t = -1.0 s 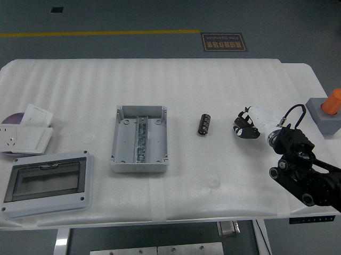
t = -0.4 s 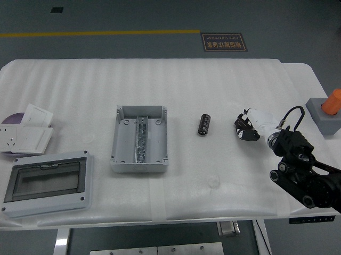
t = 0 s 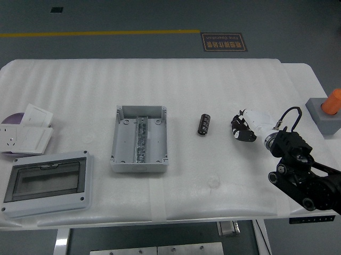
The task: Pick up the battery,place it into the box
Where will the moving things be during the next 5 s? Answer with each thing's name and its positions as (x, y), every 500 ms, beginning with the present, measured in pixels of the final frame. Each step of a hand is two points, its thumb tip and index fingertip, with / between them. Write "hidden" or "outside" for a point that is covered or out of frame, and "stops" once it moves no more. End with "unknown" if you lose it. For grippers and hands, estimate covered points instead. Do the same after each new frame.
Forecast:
black cylindrical battery: (239, 125) (203, 115) (155, 131) (149, 144) (156, 148) stops
white and black robot hand: (233, 129)/(234, 118) (198, 121)/(196, 108) (151, 137)/(144, 124) (146, 145)/(140, 119) (176, 120)/(174, 95) (200, 123)/(199, 97) (194, 133)/(201, 106) (190, 138)/(200, 110) (194, 139)/(202, 111) (201, 137)/(203, 117) (201, 136)/(203, 120)

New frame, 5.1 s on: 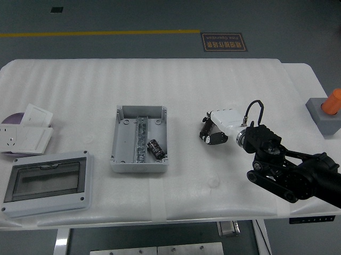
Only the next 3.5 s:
black cylindrical battery: (207, 128) (201, 122) (169, 121) (143, 140) (127, 152) (121, 150) stops
white and black robot hand: (201, 136)/(203, 120) (194, 129)/(197, 113) (162, 130)/(163, 112) (146, 144)/(143, 120) (161, 137)/(160, 109) (205, 111)/(212, 86) (243, 88)/(253, 70) (264, 73)/(268, 65)

